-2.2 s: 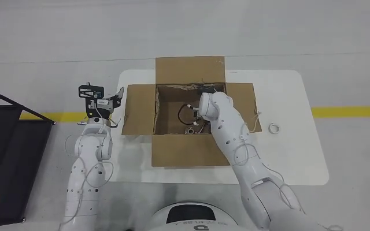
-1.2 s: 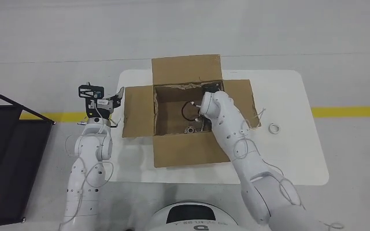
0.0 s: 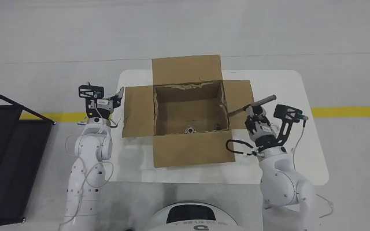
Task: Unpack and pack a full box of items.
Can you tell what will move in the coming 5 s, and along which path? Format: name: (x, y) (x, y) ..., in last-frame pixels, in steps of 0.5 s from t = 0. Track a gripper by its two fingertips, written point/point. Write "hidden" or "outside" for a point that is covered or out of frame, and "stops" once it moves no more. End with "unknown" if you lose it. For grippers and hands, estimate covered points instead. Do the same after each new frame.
metal rod with black band: (252, 106) (208, 105) (190, 104) (181, 103) hidden hidden hidden hidden (208, 95) (272, 128) (262, 130)
round metal flange: (190, 131) (190, 131) (190, 131) (190, 131) hidden hidden hidden hidden (179, 129) stops
small metal fitting: (217, 127) hidden hidden hidden hidden hidden hidden hidden (204, 137) stops
robot's right gripper: (248, 106)/(250, 106) (206, 98)/(208, 98) (191, 98)/(191, 98) (188, 104)/(189, 104) (166, 108)/(193, 97) (171, 105)/(186, 98) (173, 101)/(179, 99) (178, 103)/(179, 103) (204, 95)/(205, 95) (264, 127)/(265, 127) (256, 130)/(257, 130)

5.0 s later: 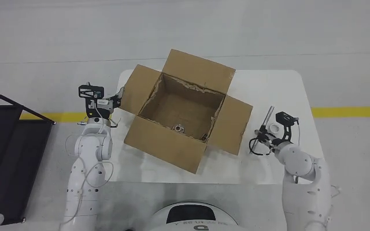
robot's left gripper: (87, 85)/(125, 89) (87, 85)/(125, 89) (87, 85)/(125, 89) (87, 85)/(125, 89) (87, 85)/(125, 89) (87, 85)/(125, 89) (87, 85)/(125, 89) (87, 85)/(125, 89) (87, 85)/(125, 89) (87, 85)/(125, 89) (105, 94)/(136, 109)
robot's right gripper: (256, 130)/(257, 130) (256, 131)/(256, 132) (256, 134)/(257, 134) (257, 134)/(261, 136) (260, 135)/(269, 140) (261, 135)/(270, 141) (261, 135)/(270, 141) (262, 118)/(277, 132) (252, 112)/(269, 126) (194, 115)/(225, 112) (173, 119)/(205, 115)

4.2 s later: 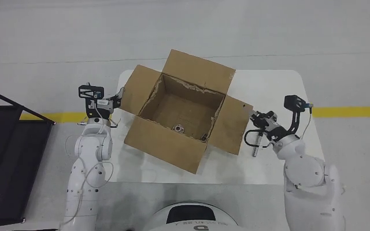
robot's left gripper: (87, 85)/(125, 89) (93, 89)/(129, 97) (111, 98)/(138, 117) (127, 113)/(147, 139) (100, 104)/(127, 124) (79, 100)/(110, 112) (79, 100)/(110, 112) (90, 91)/(119, 102) stops
robot's right gripper: (243, 105)/(266, 114) (175, 119)/(207, 114) (172, 119)/(205, 115) (175, 119)/(207, 114) (176, 119)/(207, 114) (176, 117)/(207, 113) (171, 121)/(202, 117) (172, 124)/(202, 122) (173, 123)/(203, 122) (178, 133)/(190, 130) (186, 126)/(190, 125)

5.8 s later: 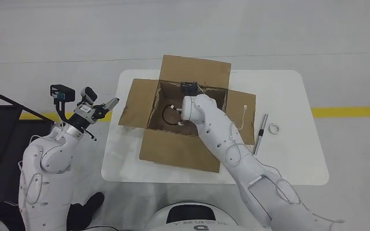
round metal flange: hidden (217, 104) (255, 136) (266, 148) stops
robot's right gripper: (186, 113)/(190, 113) (204, 103)/(208, 105) (261, 134)/(263, 137) (266, 145)/(267, 148) (268, 147)/(269, 151) (267, 145)/(269, 152) (269, 131)/(280, 158) (237, 136)/(261, 151) (220, 115)/(245, 128) (161, 109)/(197, 118) (160, 105)/(194, 116)

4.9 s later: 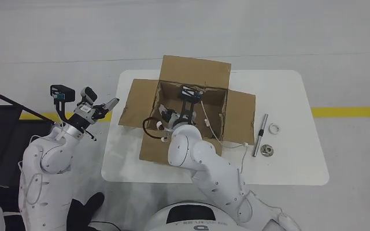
robot's right gripper: (158, 105)/(193, 116) (174, 110)/(202, 123) (186, 114)/(213, 128) (190, 117)/(217, 130) (191, 115)/(219, 129) (188, 119)/(216, 128) (186, 117)/(210, 125) (187, 119)/(216, 128) (184, 118)/(214, 125) (184, 121)/(213, 127) (190, 121)/(218, 129)

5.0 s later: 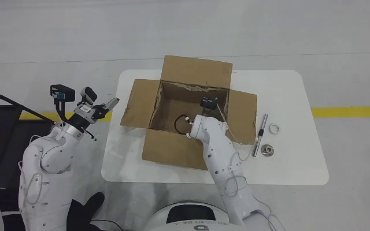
small metal fitting: hidden hidden hidden hidden (252, 128) (268, 141) (275, 139) stops
robot's right gripper: (190, 121)/(218, 129) (196, 123)/(214, 128) (205, 125)/(207, 126) (212, 110)/(214, 112) (260, 123)/(260, 126) (271, 136)/(270, 138) (281, 135)/(281, 137) (284, 137)/(284, 140) (288, 129)/(288, 146) (295, 126)/(292, 148) (295, 125)/(292, 151)

